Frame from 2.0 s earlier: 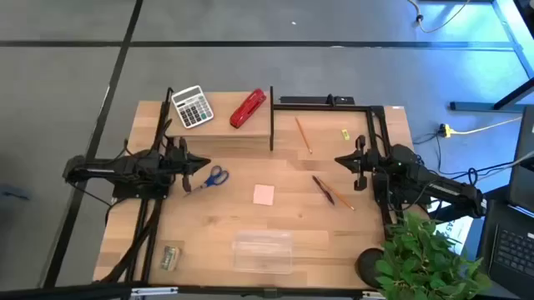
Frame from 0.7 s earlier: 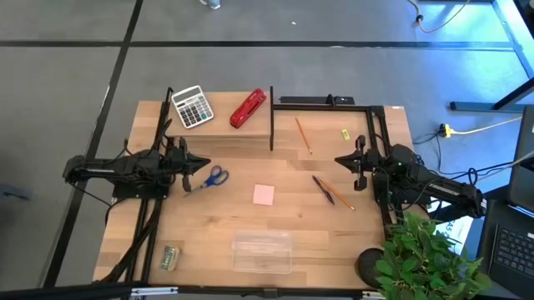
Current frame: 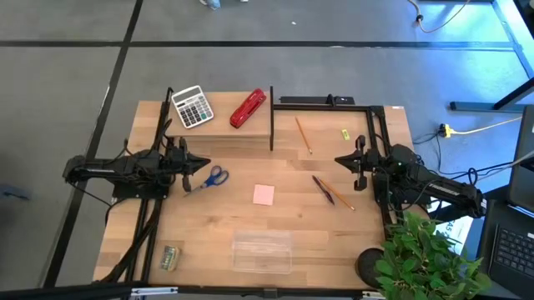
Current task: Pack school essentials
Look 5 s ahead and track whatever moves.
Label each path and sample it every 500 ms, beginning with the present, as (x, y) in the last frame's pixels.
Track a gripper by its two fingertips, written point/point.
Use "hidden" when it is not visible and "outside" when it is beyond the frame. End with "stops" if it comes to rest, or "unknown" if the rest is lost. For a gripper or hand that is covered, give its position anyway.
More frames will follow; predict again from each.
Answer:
robot's left gripper: (211, 162)/(211, 162) (211, 162)/(211, 162) (205, 153)/(205, 153) (205, 148)/(205, 148) (203, 154)/(203, 154) (201, 172)/(201, 172) (197, 184)/(197, 184) (193, 192)/(193, 192) (189, 200)/(189, 200) (179, 226)/(179, 226) (167, 250)/(167, 250)
robot's right gripper: (335, 159)/(335, 158) (342, 154)/(342, 153) (349, 149)/(349, 149) (348, 142)/(348, 142) (336, 135)/(336, 134) (325, 142)/(325, 141) (322, 145)/(322, 144) (323, 158)/(323, 157) stops

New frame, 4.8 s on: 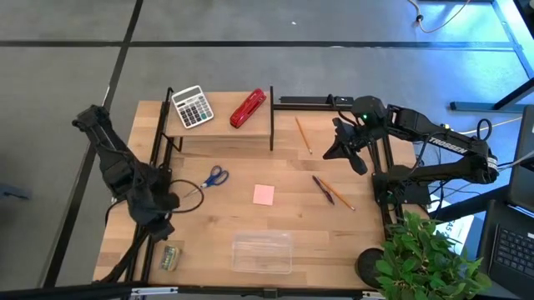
robot's left gripper: (166, 241)/(166, 241) (165, 258)/(165, 258) (168, 258)/(168, 258) (170, 258)/(170, 258) (169, 252)/(169, 252) (164, 248)/(169, 252) (160, 244)/(172, 253) (164, 251)/(177, 260) (164, 251)/(177, 259) (166, 253)/(175, 258) (168, 253)/(173, 256)

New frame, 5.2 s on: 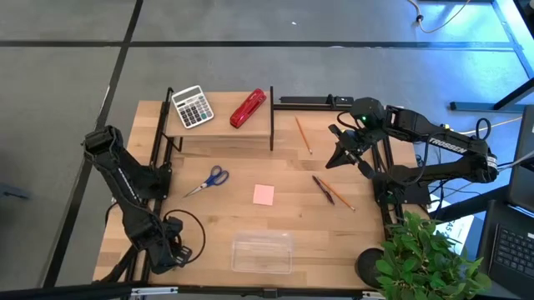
small crayon box: hidden hidden hidden hidden (215, 257) (219, 259) (226, 260) (233, 261) (241, 257) (249, 253) (251, 252)
robot's left gripper: (168, 254)/(172, 256) (168, 255)/(173, 257) (175, 251)/(179, 253) (191, 252)/(194, 254) (206, 252)/(209, 254) (207, 251)/(210, 253) (213, 250)/(216, 252) (224, 261)/(227, 263) (231, 259)/(234, 261) (240, 249)/(243, 252) (241, 249)/(244, 252)
robot's right gripper: (326, 168)/(326, 167) (326, 168)/(326, 167) (323, 164)/(322, 163) (321, 161)/(321, 160) (321, 164)/(321, 163) (312, 172)/(311, 171) (303, 186)/(303, 185) (302, 193)/(301, 192) stops

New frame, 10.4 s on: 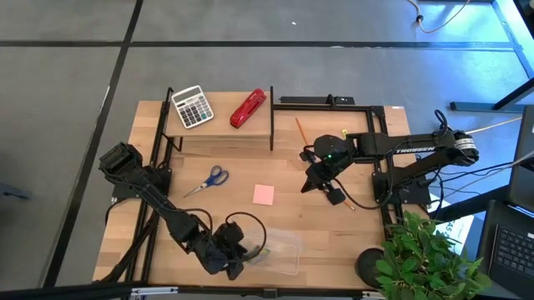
robot's left gripper: (247, 253)/(249, 259) (244, 257)/(247, 264) (240, 256)/(242, 262) (236, 241)/(237, 248) (232, 232)/(234, 239) (231, 235)/(231, 243) (229, 238)/(228, 246) (231, 235)/(231, 243) (228, 240)/(228, 248) (228, 246)/(227, 254) (230, 248)/(229, 256)
robot's right gripper: (302, 193)/(301, 192) (302, 193)/(301, 192) (304, 201)/(303, 200) (300, 185)/(299, 184) (296, 203)/(296, 202) (300, 238)/(299, 237) (296, 266)/(295, 265) (296, 272)/(295, 271) (291, 267)/(290, 266) (287, 268)/(286, 267) (284, 264)/(284, 263)

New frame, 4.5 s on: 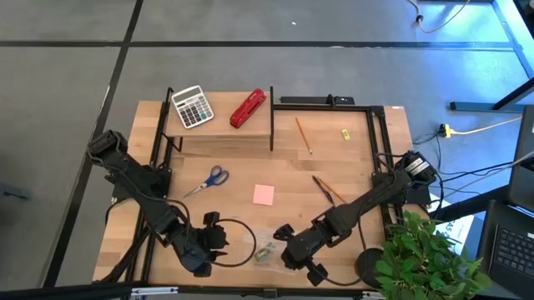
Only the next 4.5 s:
robot's left gripper: (228, 246)/(227, 254) (230, 248)/(229, 256) (235, 252)/(234, 260) (246, 254)/(246, 262) (251, 252)/(251, 260) (251, 251)/(251, 259) (247, 241)/(247, 249) (251, 234)/(251, 242) (253, 231)/(253, 239) (254, 228)/(254, 236)
robot's right gripper: (287, 268)/(286, 267) (284, 264)/(284, 263) (284, 264)/(283, 263) (284, 264)/(283, 263) (280, 267)/(279, 266) (275, 269)/(274, 268) (270, 266)/(267, 259) (268, 262)/(265, 256) (266, 254)/(263, 247) (263, 253)/(261, 247)

